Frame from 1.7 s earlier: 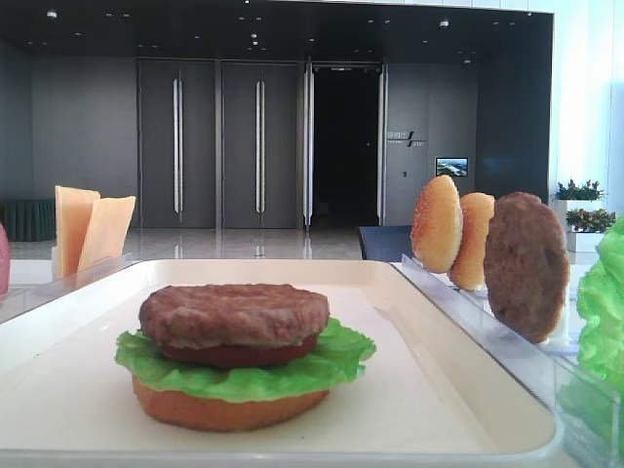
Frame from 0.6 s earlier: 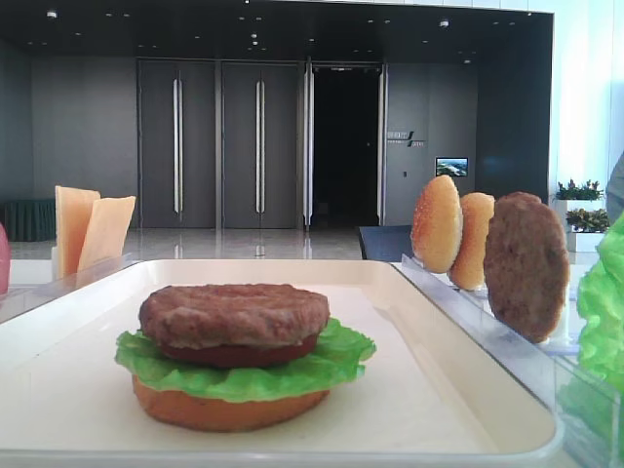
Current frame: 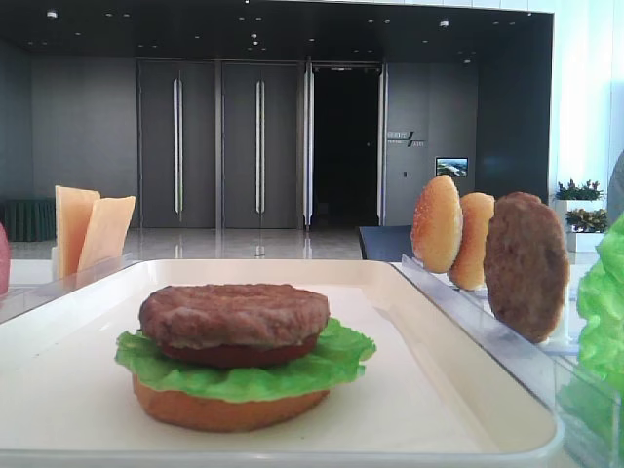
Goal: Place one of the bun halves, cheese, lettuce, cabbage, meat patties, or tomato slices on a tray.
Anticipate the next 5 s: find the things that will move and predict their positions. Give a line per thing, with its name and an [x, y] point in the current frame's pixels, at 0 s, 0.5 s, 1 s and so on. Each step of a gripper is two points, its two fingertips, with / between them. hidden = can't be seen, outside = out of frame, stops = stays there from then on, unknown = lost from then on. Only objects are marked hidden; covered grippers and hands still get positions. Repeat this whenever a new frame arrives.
robot's left gripper: outside outside outside outside outside outside outside [32, 111]/[86, 112] [85, 110]/[141, 108] [91, 169]/[147, 168] [94, 200]/[150, 200]

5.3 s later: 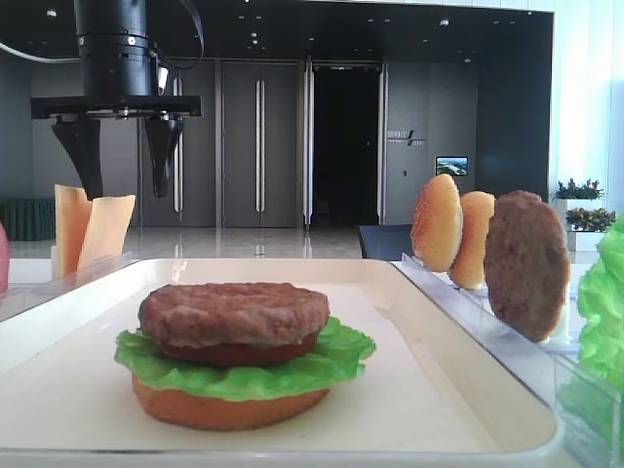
yellow cheese slice: [104, 240] [104, 240] [104, 240] [104, 240] [104, 240] [104, 240] [104, 239] [104, 239] [119, 194] [117, 144] [84, 93]
robot's left gripper: [100, 200]/[155, 198] [83, 199]/[138, 198] [84, 222]/[139, 222] [89, 216]/[139, 216] [89, 222]/[139, 223] [89, 218]/[138, 219] [105, 218]/[120, 218] [111, 218]/[114, 218] [123, 181]/[125, 181] [115, 110]/[117, 109] [88, 80]/[90, 79]

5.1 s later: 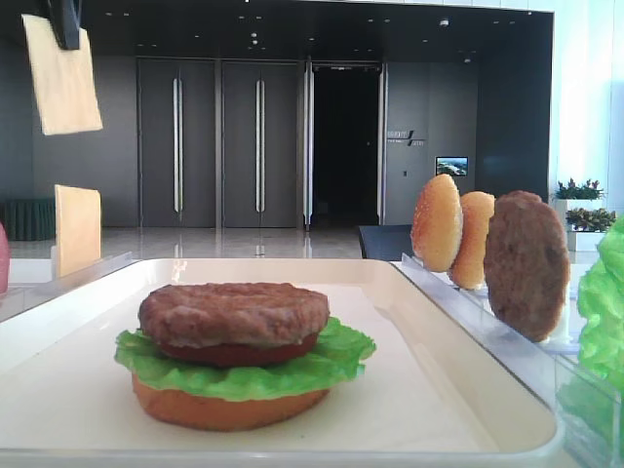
yellow cheese slice: [63, 77] hidden hidden hidden [211, 97] [196, 151] [204, 173] [205, 181] [220, 188] [235, 194] [240, 207]
robot's left gripper: [66, 63]/[68, 62] outside outside outside [132, 95]/[135, 92] [177, 116]/[179, 112] [188, 141]/[190, 137] [189, 150]/[191, 147] [192, 162]/[195, 158] [222, 168]/[225, 165] [227, 169]/[230, 166]

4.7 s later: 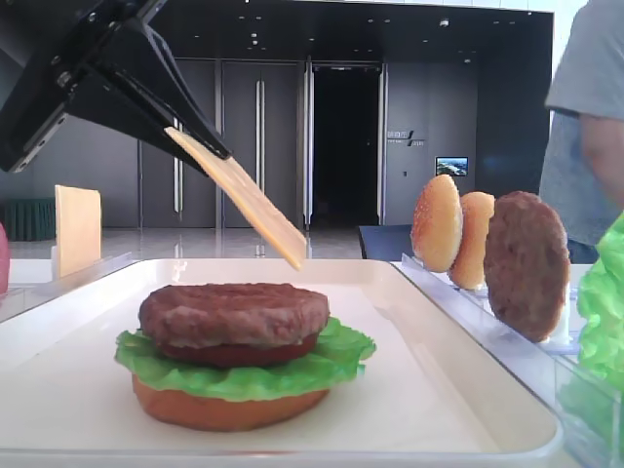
yellow cheese slice: [241, 197] [239, 212] [237, 227] [252, 231] [268, 236] [278, 240] [265, 253] [250, 272] [249, 286] [249, 292] [249, 292]
stack of bun, lettuce, tomato and patty: [237, 355] [237, 355] [237, 355] [249, 357] [262, 358] [272, 360] stops
robot's left gripper: [222, 168]/[225, 165] [238, 169]/[240, 166] [219, 190]/[222, 187] [226, 183]/[229, 180] [250, 212]/[252, 209] [257, 211]/[260, 208] [239, 230]/[247, 222] [205, 266]/[274, 194] [149, 306]/[235, 235] [103, 288]/[193, 228] [82, 100]/[152, 77]

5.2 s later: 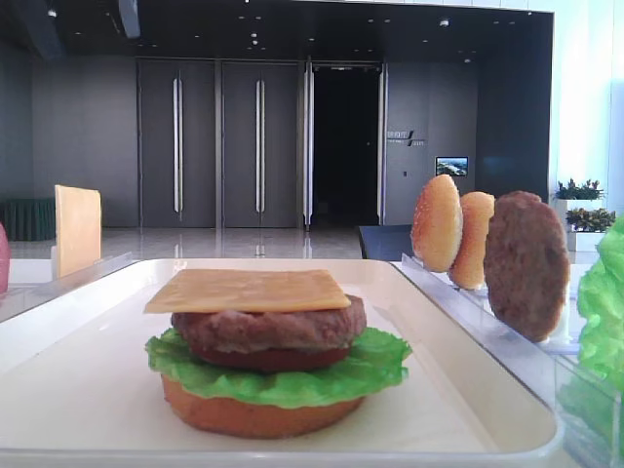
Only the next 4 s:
robot's left gripper: [53, 63]/[122, 48] outside outside outside outside outside outside outside outside

